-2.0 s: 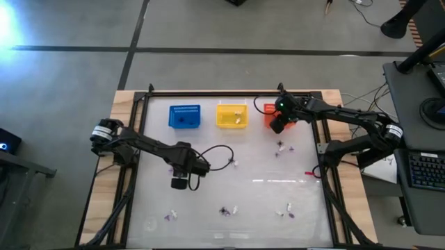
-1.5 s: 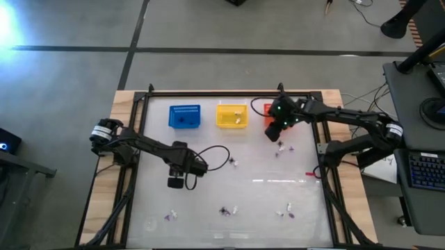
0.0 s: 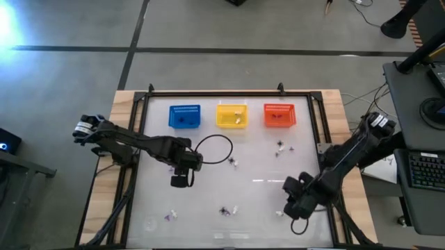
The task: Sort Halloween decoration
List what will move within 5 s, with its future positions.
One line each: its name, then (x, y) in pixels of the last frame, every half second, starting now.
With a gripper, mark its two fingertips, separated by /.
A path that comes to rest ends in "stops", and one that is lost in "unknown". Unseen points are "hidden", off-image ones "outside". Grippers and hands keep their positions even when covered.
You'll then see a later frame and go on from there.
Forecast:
robot's right gripper: (288, 201)/(290, 197) (290, 215)/(292, 211) (291, 218)/(294, 214) (292, 217)/(293, 214) (292, 216)/(293, 216) (292, 215)/(292, 215) (292, 190)/(292, 190) (284, 161)/(284, 161) (286, 129)/(286, 129) (279, 112)/(279, 112) (278, 112)/(278, 112)

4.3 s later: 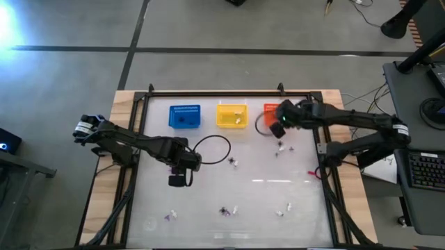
robot's left gripper: (184, 162)/(183, 168) (183, 162)/(182, 167) (179, 161)/(179, 167) (179, 162)/(179, 167) (196, 169)/(196, 174) (205, 182)/(204, 187) (213, 194)/(212, 199) (226, 209)/(225, 215) (229, 212)/(227, 217) (229, 212)/(228, 214) (229, 213)/(229, 213)

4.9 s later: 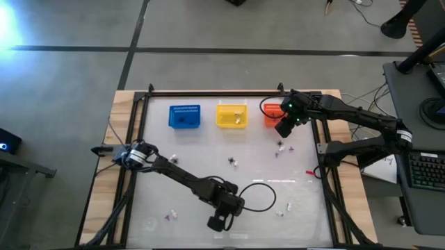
robot's left gripper: (229, 213)/(229, 213) (230, 210)/(230, 210) (235, 189)/(235, 189) (245, 160)/(245, 160) (254, 128)/(254, 128) (255, 112)/(255, 112) (260, 108)/(260, 108) (269, 106)/(269, 106) (267, 108)/(267, 108) (268, 104)/(268, 104) (270, 102)/(270, 102)
robot's right gripper: (280, 123)/(284, 119) (281, 123)/(284, 119) (287, 122)/(291, 118) (289, 121)/(293, 117) (289, 120)/(293, 116) (289, 115)/(293, 111) stops

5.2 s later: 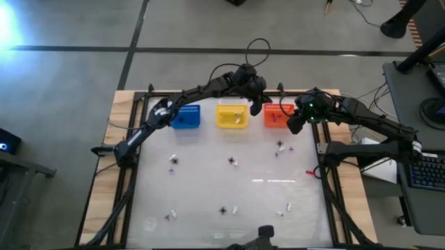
purple bat decoration: (272, 103) (273, 101) (274, 109) (275, 109) (273, 115) stops
robot's left gripper: (271, 101)/(271, 101) (272, 99)/(272, 99) (273, 107)/(273, 107) (273, 106)/(274, 107) (271, 108)/(272, 112) (255, 121)/(255, 124) (244, 130)/(243, 132) (230, 135)/(229, 137) (216, 147)/(216, 149) (206, 165)/(206, 168) (196, 176)/(197, 178)
robot's right gripper: (289, 116)/(293, 112) (289, 116)/(293, 112) (289, 116)/(293, 112) (289, 116)/(293, 112) (290, 116)/(294, 112) (292, 125)/(295, 121) (293, 130)/(297, 126) (292, 143)/(295, 139) (292, 153)/(296, 149) (289, 157)/(292, 153) (281, 171)/(283, 166)

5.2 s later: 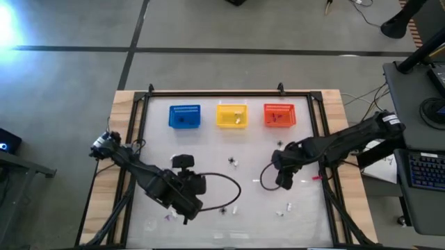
white ghost decoration: (280, 213) (280, 213) (280, 213) (280, 213) (280, 213) (280, 213) (280, 213) (280, 213) (280, 213) (274, 202) (266, 186)
robot's left gripper: (196, 179)/(196, 181) (200, 184)/(200, 186) (215, 190)/(215, 193) (214, 192)/(214, 195) stops
robot's right gripper: (280, 178)/(281, 173) (276, 190)/(277, 184) (276, 193)/(277, 188) (275, 194)/(276, 189) (276, 197)/(277, 191) (278, 200)/(280, 195) (280, 215)/(281, 209) (279, 219)/(280, 213) (281, 214)/(281, 214) (273, 208)/(273, 208) (257, 175)/(257, 174)

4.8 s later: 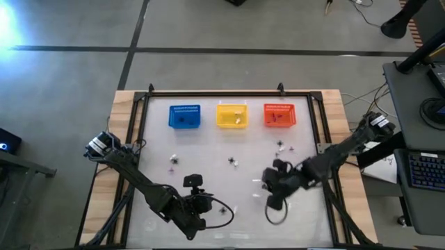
white ghost decoration: (266, 186) hidden hidden (256, 203) (254, 206) (253, 207) (252, 208) hidden hidden hidden hidden
robot's left gripper: (213, 195)/(214, 198) (212, 195)/(212, 197) (210, 193)/(211, 196) (210, 193)/(210, 196) (210, 193)/(210, 195) (210, 193)/(210, 195) (209, 193)/(210, 195) (207, 191)/(208, 193) stops
robot's right gripper: (262, 187)/(262, 187) (260, 180)/(260, 180) (260, 198)/(259, 194) (258, 203)/(256, 197) (255, 209)/(253, 202) (254, 209)/(252, 202) (250, 211)/(249, 204) (249, 203)/(253, 198) (250, 206)/(254, 202) (250, 207)/(254, 204) (251, 210)/(252, 209)

